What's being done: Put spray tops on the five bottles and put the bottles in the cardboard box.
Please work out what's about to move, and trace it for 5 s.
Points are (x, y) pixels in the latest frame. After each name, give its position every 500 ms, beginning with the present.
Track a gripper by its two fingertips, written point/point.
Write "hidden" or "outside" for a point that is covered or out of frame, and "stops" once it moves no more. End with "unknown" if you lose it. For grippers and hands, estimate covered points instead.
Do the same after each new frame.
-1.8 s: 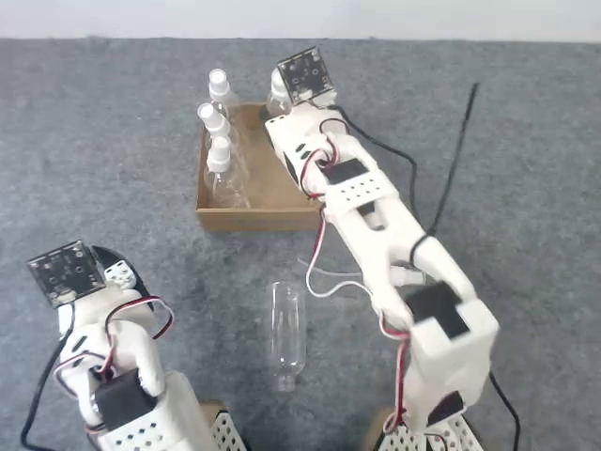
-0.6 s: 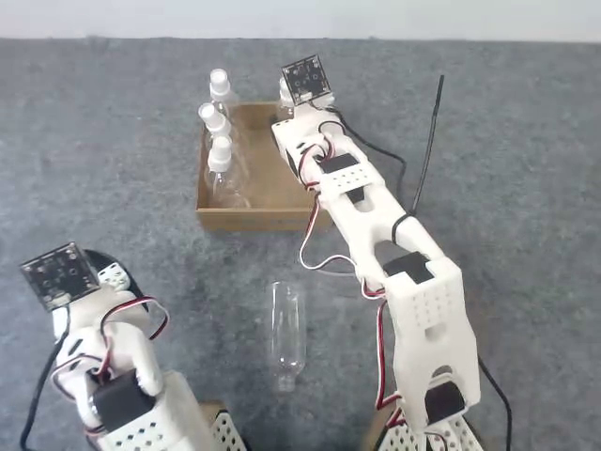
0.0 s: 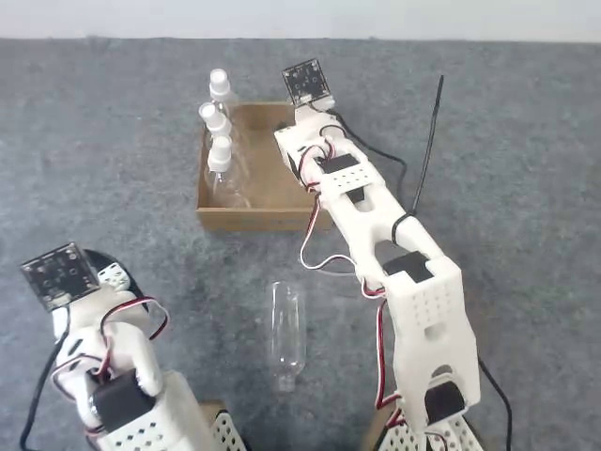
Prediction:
left gripper: (79, 251)/(85, 249) (79, 251)/(85, 249) (79, 251)/(85, 249) (79, 251)/(85, 249) (79, 251)/(85, 249) (82, 251)/(88, 249) (92, 248)/(98, 246) (114, 240)/(120, 238) (134, 236)/(140, 234) stops
right gripper: (280, 124)/(320, 115) (279, 125)/(319, 115) (285, 125)/(324, 115) (298, 139)/(334, 129) (311, 153)/(345, 143) (320, 181)/(347, 172) (325, 222)/(343, 215) (327, 236)/(340, 231) (327, 236)/(349, 222) (320, 244)/(347, 226) (314, 253)/(345, 229)

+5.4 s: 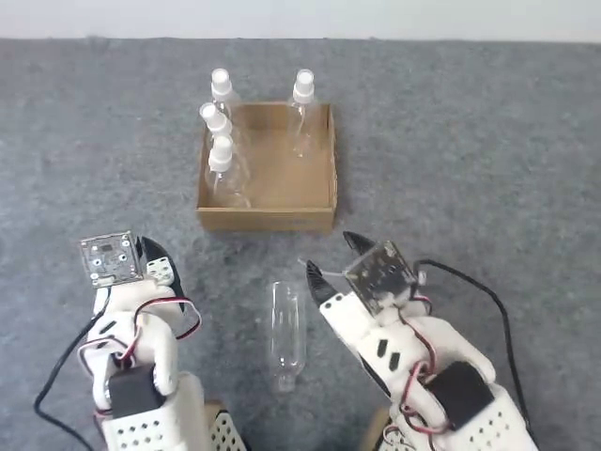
clear bottle without top: (287, 335) (290, 335) (292, 335) (293, 334) (293, 329) (299, 322) (311, 315) (322, 307) (345, 295) (378, 300) (386, 307)
white spray top with tube: (364, 272) (364, 272) (364, 272) (364, 272) (364, 272) (364, 272) (364, 272) (364, 272) (364, 267) (370, 258) (371, 256)
right gripper: (308, 260)/(344, 232) (294, 287)/(331, 258) (280, 313)/(318, 285) (272, 332)/(310, 306) (274, 333)/(309, 312) (283, 321)/(314, 309) (301, 305)/(330, 307) (318, 288)/(346, 306) (346, 274)/(367, 303) (379, 281)/(395, 312) (386, 284)/(401, 315)

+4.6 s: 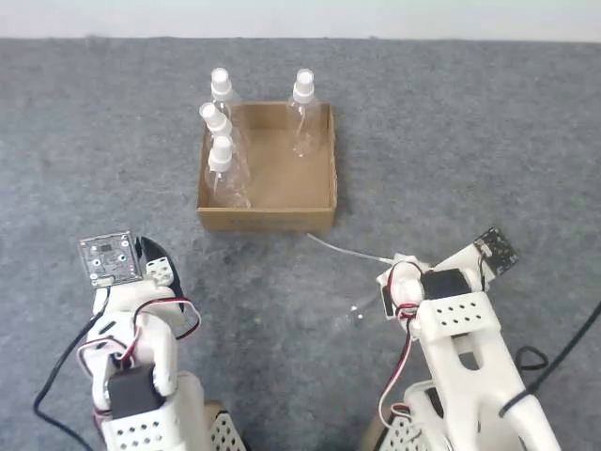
clear bottle without top: (384, 302) (386, 308) (387, 310) (389, 312) (390, 314) (390, 314) (390, 314) (390, 314) (390, 314) hidden hidden
right gripper: (385, 283)/(400, 314) (386, 285)/(401, 316) (388, 282)/(403, 314) (389, 279)/(405, 312) (392, 272)/(409, 306) (400, 250)/(423, 287) (401, 251)/(428, 282) (390, 265)/(431, 268) (377, 296)/(411, 269) (376, 325)/(389, 284) (379, 339)/(381, 296)

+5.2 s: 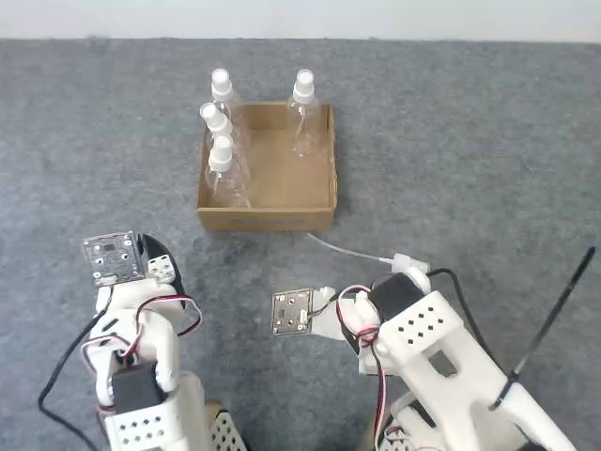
clear bottle without top: hidden hidden hidden hidden hidden hidden hidden hidden (362, 302) (386, 274) (411, 255)
right gripper: (379, 341)/(379, 299) (378, 339)/(378, 300) (373, 335)/(381, 301) (363, 330)/(386, 304) (364, 330)/(385, 303) (368, 334)/(382, 303) (361, 325)/(380, 297) (352, 313)/(378, 290) (342, 301)/(377, 282) (354, 257)/(404, 251) (382, 241)/(433, 241)

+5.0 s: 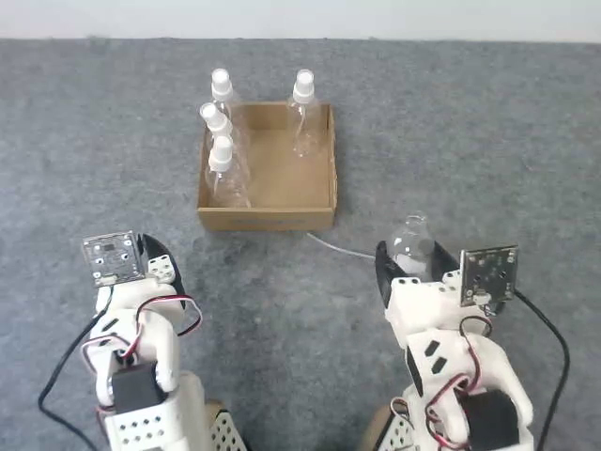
clear bottle without top: (411, 255) (467, 239) (476, 238) (485, 238) (498, 238) (520, 242) (532, 245) stops
left gripper: (139, 235)/(144, 233) (138, 235)/(144, 234) (128, 222)/(133, 221) (117, 209)/(123, 208) (130, 199)/(138, 199) (230, 201)/(247, 206) (305, 220)/(318, 231) (334, 232)/(347, 251) (363, 244)/(376, 271) (387, 254)/(400, 288) (392, 254)/(406, 291)
right gripper: (382, 241)/(433, 241) (446, 211)/(497, 230) (456, 211)/(506, 231) (466, 211)/(514, 232) (480, 211)/(526, 233) (504, 214)/(548, 240) (515, 216)/(559, 245) stops

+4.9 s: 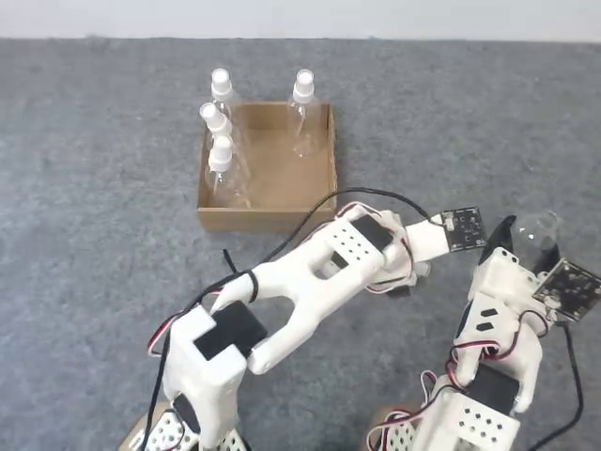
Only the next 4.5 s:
left gripper: (392, 254)/(406, 292) (392, 254)/(406, 288) (396, 253)/(406, 283) (397, 253)/(403, 278) (392, 257)/(395, 282) (398, 264)/(402, 288) (400, 266)/(405, 289) (399, 262)/(402, 282) stops

